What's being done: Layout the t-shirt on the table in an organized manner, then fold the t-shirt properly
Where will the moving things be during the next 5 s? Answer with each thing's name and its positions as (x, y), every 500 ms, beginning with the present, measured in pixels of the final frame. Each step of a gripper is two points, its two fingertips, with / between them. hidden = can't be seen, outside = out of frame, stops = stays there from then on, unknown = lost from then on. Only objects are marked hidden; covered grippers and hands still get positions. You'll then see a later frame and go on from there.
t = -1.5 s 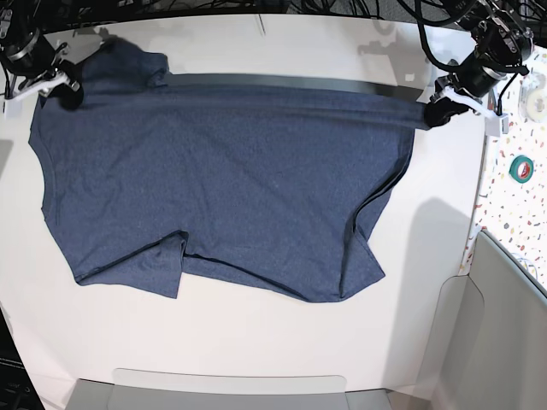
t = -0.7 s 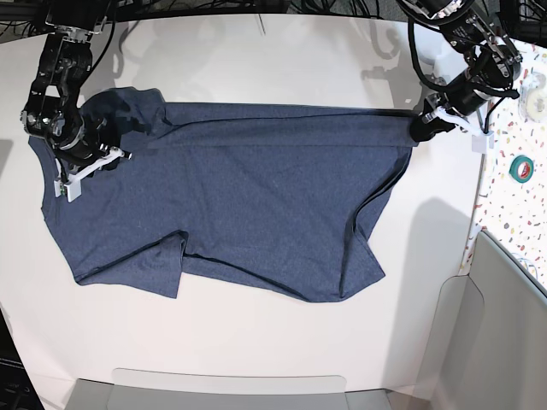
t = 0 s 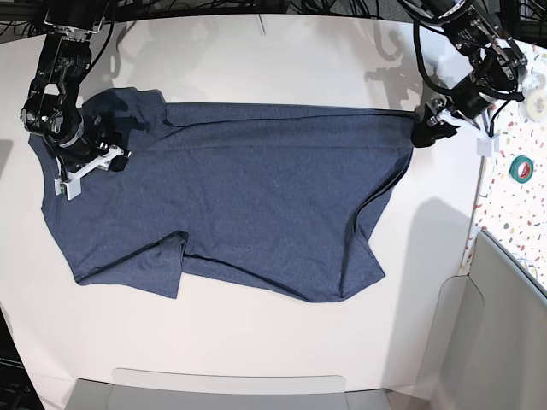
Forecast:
robot's left gripper: (425, 138)/(416, 142) (430, 137)/(420, 141) (429, 133)/(419, 138) (428, 129)/(418, 134) (427, 125)/(418, 130) stops
robot's right gripper: (127, 155)/(114, 150) (111, 141)/(93, 131) (116, 128)/(99, 118) (124, 138)/(123, 137) (120, 147)/(119, 147) (130, 138)/(119, 133) (129, 133)/(126, 131) (124, 127)/(116, 124) (121, 129)/(108, 124) (135, 139)/(128, 135) (170, 174)/(168, 171)

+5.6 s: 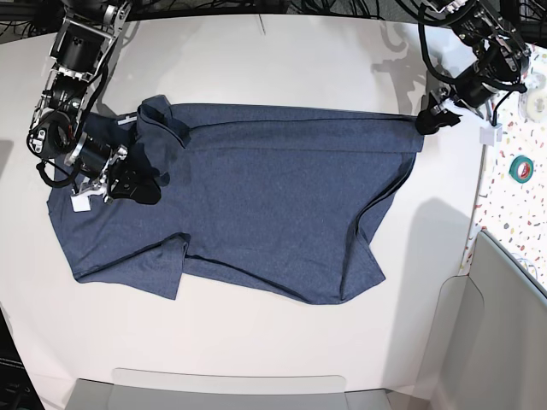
robot's right gripper: (164, 190)/(164, 186) (150, 199)/(151, 186) (133, 202)/(131, 192) (140, 184)/(122, 184) (203, 148)/(182, 161) (183, 137)/(165, 149) (175, 127)/(158, 139) (165, 128)/(147, 139) (169, 125)/(152, 137) (178, 118)/(160, 129) (161, 117)/(145, 128)

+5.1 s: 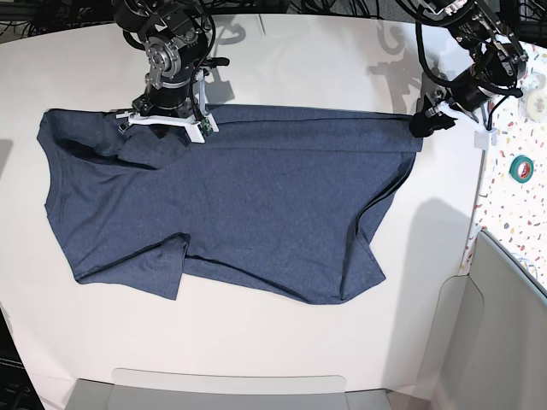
robot's left gripper: (423, 127)/(414, 132) (423, 127)/(414, 132) (423, 127)/(414, 132) (423, 128)/(414, 132) (415, 123)/(407, 128) (413, 123)/(406, 129) (413, 123)/(406, 129) (413, 124)/(406, 130) (412, 129)/(404, 134) (402, 131)/(396, 138) (402, 127)/(401, 127)
robot's right gripper: (159, 123)/(153, 126) (163, 158)/(162, 159) (180, 177)/(178, 178) (162, 186)/(138, 191) (103, 143)/(85, 132) (88, 109)/(77, 94) (70, 115)/(72, 99) (74, 129)/(75, 121) (77, 123)/(77, 122) (77, 123)/(77, 122) (70, 108)/(70, 107)

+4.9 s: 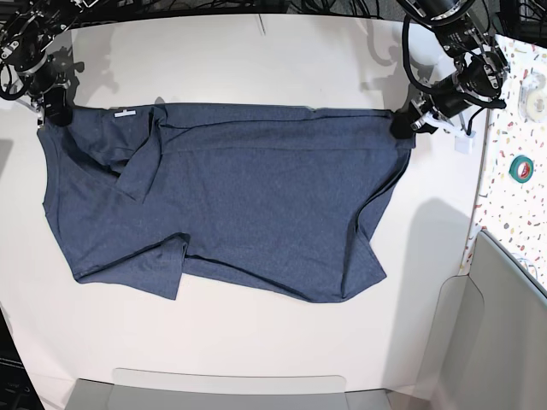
dark blue t-shirt: (222, 193) (224, 163) (228, 134) (229, 130) stops
robot's left gripper: (396, 131)/(395, 132) (416, 98)/(415, 98) (422, 69)/(421, 70) (426, 61)/(421, 64) (444, 62)/(435, 67) (458, 62)/(450, 67) (488, 88)/(481, 95) (487, 88)/(480, 95) (488, 95)/(481, 102) stops
robot's right gripper: (75, 118)/(75, 117) (62, 81)/(62, 80) (64, 65)/(64, 64) (64, 59)/(64, 59) (53, 66)/(53, 55) (2, 74)/(5, 56) (9, 238)/outside (131, 266)/(114, 265) (136, 265)/(118, 267) (143, 243)/(124, 245) (154, 235)/(136, 241)

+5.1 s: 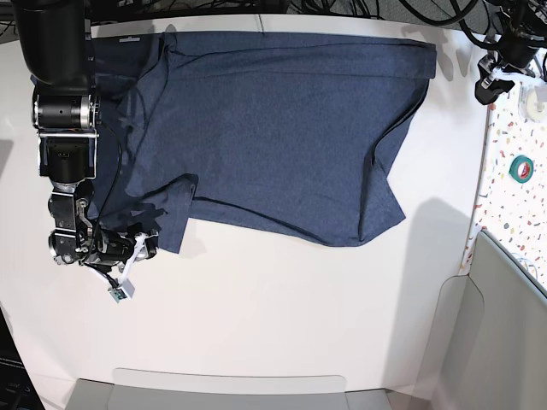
robot's left gripper: (487, 94)/(480, 101) (487, 95)/(480, 102) (487, 103)/(479, 110) (473, 131)/(465, 136) (424, 204)/(416, 216) (406, 188)/(396, 199) (406, 183)/(397, 194) (407, 183)/(397, 194) (406, 177)/(396, 188) (389, 209)/(382, 218) (388, 218)/(381, 227)
robot's right gripper: (155, 234)/(137, 240) (149, 237)/(149, 237) (118, 253)/(118, 253) (111, 248)/(111, 248) (114, 235)/(114, 235) (139, 241)/(139, 241) (150, 236)/(150, 236) (153, 242)/(153, 242) (149, 254)/(149, 254) (176, 236)/(176, 236) (198, 236)/(198, 236)

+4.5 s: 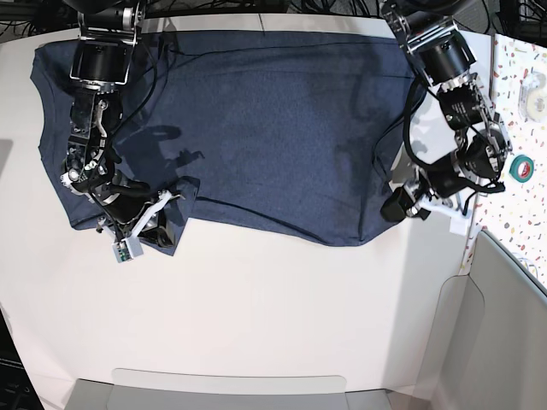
robot's left gripper: (390, 207)/(383, 215) (388, 218)/(381, 227) (388, 218)/(381, 227) (389, 219)/(382, 228) (377, 212)/(371, 221) (378, 212)/(371, 221) (378, 212)/(371, 221) (377, 207)/(371, 216) (375, 214)/(369, 223) (347, 227)/(342, 236) (325, 227)/(320, 237)
robot's right gripper: (174, 237)/(174, 237) (197, 236)/(197, 236) (207, 230)/(207, 231) (207, 228)/(207, 228) (212, 227)/(212, 227) (210, 228)/(210, 228) (215, 234)/(215, 234) (214, 234)/(214, 234) (216, 234)/(216, 234) (245, 233)/(245, 233) (262, 221)/(262, 222)

